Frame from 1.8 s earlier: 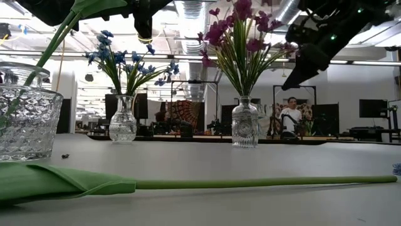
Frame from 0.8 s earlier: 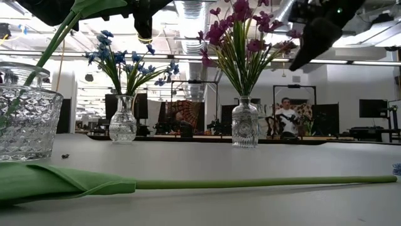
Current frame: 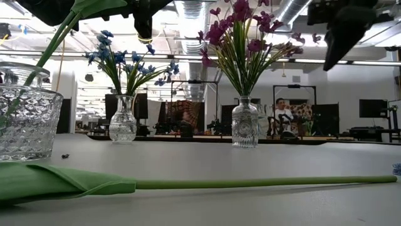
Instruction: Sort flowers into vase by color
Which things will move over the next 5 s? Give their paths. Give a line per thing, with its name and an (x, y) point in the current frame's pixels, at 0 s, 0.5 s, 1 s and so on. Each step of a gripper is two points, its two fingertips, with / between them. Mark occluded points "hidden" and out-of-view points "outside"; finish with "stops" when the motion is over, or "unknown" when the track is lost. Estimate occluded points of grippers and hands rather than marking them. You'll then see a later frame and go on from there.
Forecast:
blue flower bunch: (397, 169) (397, 169) (397, 169) (397, 169) hidden (375, 153) (346, 100) (314, 42) (291, 24) (260, 26) (237, 28)
robot's left gripper: outside outside outside (173, 1)/outside (173, 2)/outside (173, 2)/outside (173, 1)/outside (173, 0)/outside (173, 1)/outside (174, 6)/outside (174, 8)/outside
robot's right gripper: (330, 69)/(327, 71) (358, 61)/(349, 66) outside/(400, 85) outside outside outside outside (343, 65)/(341, 65) (298, 31)/(297, 32) (259, 37)/(259, 38) (229, 36)/(229, 37)

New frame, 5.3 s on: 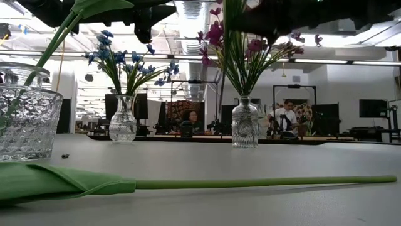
blue flower bunch: (231, 28) (213, 26) (198, 25) (188, 18) (185, 16) (185, 16) (185, 16) (186, 16) (188, 15) hidden (136, 20)
robot's left gripper: (174, 8)/outside (174, 8)/outside (174, 8)/outside outside outside outside outside outside outside outside outside
robot's right gripper: (227, 25)/(228, 26) (217, 6)/(218, 7) outside outside outside outside outside outside outside outside outside

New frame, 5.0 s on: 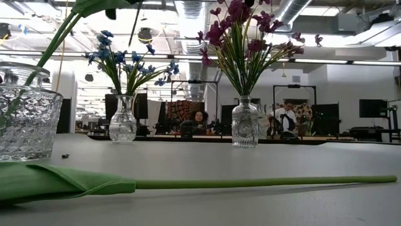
blue flower bunch: (136, 20) (131, 19) (127, 24) (131, 33) (135, 40) (133, 47) (132, 54) (128, 62) (123, 64) stops
robot's left gripper: outside (136, 27)/(137, 27) (131, 35)/(131, 35) (136, 45)/(136, 45) (138, 54)/(138, 54) (135, 62)/(136, 62) (135, 62)/(137, 61) (132, 73)/(138, 72) (123, 68)/(129, 67) (115, 69)/(121, 68) (108, 76)/(112, 75)

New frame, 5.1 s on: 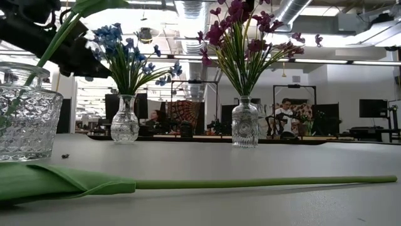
robot's left gripper: (107, 76)/(111, 74) (104, 70)/(102, 63) (104, 51)/(97, 39) (107, 47)/(99, 34) (119, 46)/(112, 33) stops
robot's right gripper: outside outside outside outside outside (270, 57)/(239, 80) (298, 152)/(254, 151) (320, 194)/(277, 181) (309, 196)/(287, 188) (298, 190)/(291, 188) (281, 182)/(280, 182)

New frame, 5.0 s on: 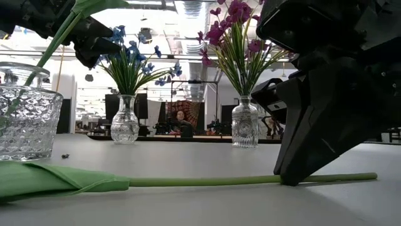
tulip with long green stem: (128, 182) (123, 140) (119, 89) (113, 47) (166, 20) hidden hidden hidden hidden hidden hidden
robot's left gripper: (119, 48)/(112, 35) (119, 47)/(112, 35) (119, 36)/(112, 23) (111, 13)/outside (110, 10)/outside outside outside outside outside outside outside
robot's right gripper: (281, 182)/(280, 182) (252, 144)/(252, 144) (224, 97)/(224, 97) (193, 57)/(193, 57) (154, 14)/(154, 14) outside outside outside outside outside outside

